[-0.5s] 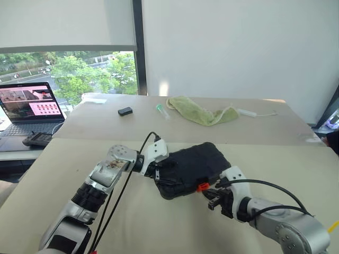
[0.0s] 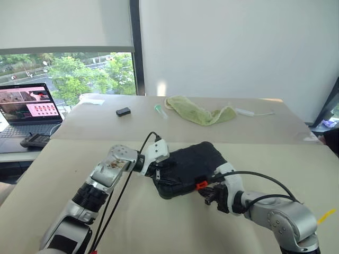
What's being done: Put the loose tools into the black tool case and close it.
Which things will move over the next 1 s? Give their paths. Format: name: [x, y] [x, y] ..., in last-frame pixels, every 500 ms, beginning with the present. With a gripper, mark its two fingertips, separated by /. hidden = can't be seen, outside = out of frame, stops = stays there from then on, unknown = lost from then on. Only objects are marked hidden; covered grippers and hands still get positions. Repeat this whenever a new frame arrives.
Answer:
right gripper: [198, 192]/[200, 189] [198, 188]/[201, 186] [192, 174]/[193, 171]

